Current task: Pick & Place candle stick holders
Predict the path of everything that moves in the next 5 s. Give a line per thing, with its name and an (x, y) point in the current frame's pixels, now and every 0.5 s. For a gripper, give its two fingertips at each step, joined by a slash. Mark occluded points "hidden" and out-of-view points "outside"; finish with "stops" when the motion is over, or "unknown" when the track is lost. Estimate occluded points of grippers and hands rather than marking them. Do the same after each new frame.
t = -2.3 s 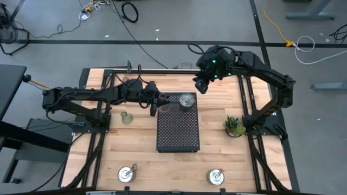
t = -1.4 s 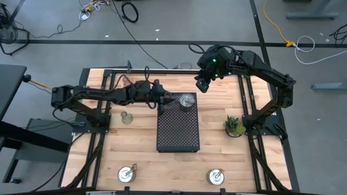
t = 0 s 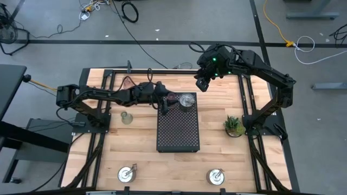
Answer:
robot's left gripper: (176, 94)/(178, 101) (176, 93)/(178, 100) (168, 84)/(171, 92) (125, 77)/(133, 79) (118, 82)/(126, 82) (121, 82)/(128, 82) (123, 81)/(131, 82) (125, 79)/(132, 80) (124, 78)/(132, 79) (126, 78)/(131, 79) (129, 79)/(134, 80)

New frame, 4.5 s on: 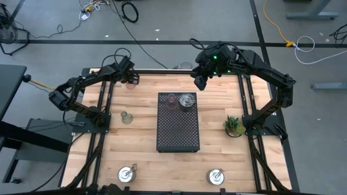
pink glass candlestick holder: (130, 83) hidden hidden hidden (159, 87) (160, 88) (161, 88) (161, 88) (162, 89) (161, 99) (160, 112)
robot's left gripper: (126, 78)/(131, 79) (129, 79)/(134, 80) (135, 68)/(139, 71) (145, 70)/(148, 74) (151, 78)/(153, 84) (154, 81)/(155, 87) (155, 80)/(157, 86) (156, 80)/(157, 86) (155, 80)/(157, 87) (146, 80)/(148, 86) (140, 81)/(142, 87)
robot's right gripper: (190, 76)/(193, 71) (190, 75)/(193, 71) (189, 74)/(191, 70) (176, 79)/(177, 74) (164, 86)/(166, 76) (157, 90)/(159, 79) (153, 92)/(156, 81) (152, 89)/(153, 85) (153, 90)/(153, 85) (156, 96)/(157, 92) (152, 108)/(154, 103)

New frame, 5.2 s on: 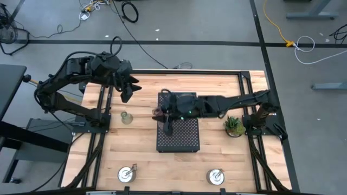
pink glass candlestick holder: (159, 117) (172, 122) (175, 122) (172, 120) (170, 118) (169, 119) (169, 119) (169, 117) (168, 117) (168, 117) (169, 121)
robot's right gripper: (152, 117)/(153, 112) (168, 121)/(169, 117) (168, 117)/(169, 113) (164, 114)/(165, 110) (163, 114)/(164, 110) (161, 116)/(163, 112) (162, 116)/(163, 112) (162, 113)/(163, 109) (162, 112)/(164, 107) stops

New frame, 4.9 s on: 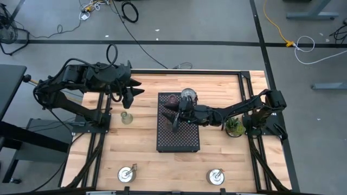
robot's left gripper: (142, 84)/(145, 91) (142, 84)/(145, 91) (126, 89)/(131, 93) (114, 108)/(120, 110) (120, 114)/(125, 117) (119, 113)/(126, 116) (117, 114)/(125, 118) (120, 116)/(129, 120) (122, 115)/(129, 118) (126, 115)/(132, 118) (127, 116)/(131, 118)
robot's right gripper: (161, 112)/(164, 106) (158, 118)/(160, 110) (159, 130)/(160, 121) (176, 121)/(178, 110) (177, 122)/(179, 111) stops

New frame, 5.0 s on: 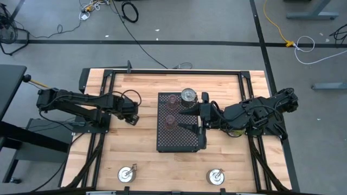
green glass candlestick holder: (129, 118) (135, 122) (146, 131) (157, 142) (166, 142) (170, 138) stops
robot's left gripper: (127, 116)/(131, 118) (131, 121)/(134, 124) (139, 130)/(142, 135) (151, 138)/(154, 144) (160, 136)/(163, 142) (165, 134)/(168, 140) (166, 136)/(168, 142) (166, 136)/(169, 141) (166, 134)/(170, 142) (166, 134)/(169, 141) (163, 129)/(166, 137)
robot's right gripper: (177, 124)/(179, 113) (177, 123)/(179, 113) (176, 116)/(179, 105) (176, 114)/(179, 104) (182, 111)/(185, 101) (188, 109)/(191, 98) stops

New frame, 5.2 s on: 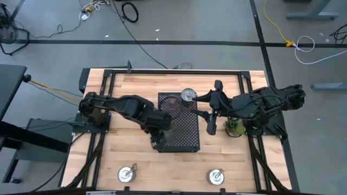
robot's left gripper: (157, 131)/(161, 138) (141, 150)/(145, 159) (117, 169)/(123, 177) (120, 180)/(125, 188) (126, 171)/(135, 179) (119, 171)/(129, 181) (123, 175)/(132, 185) (127, 177)/(135, 189) (125, 178)/(135, 190) (122, 172)/(132, 185) (120, 170)/(131, 182)
robot's right gripper: (190, 110)/(192, 100) (190, 110)/(193, 100) (190, 110)/(192, 100) (189, 112)/(192, 103) (190, 117)/(192, 108) stops

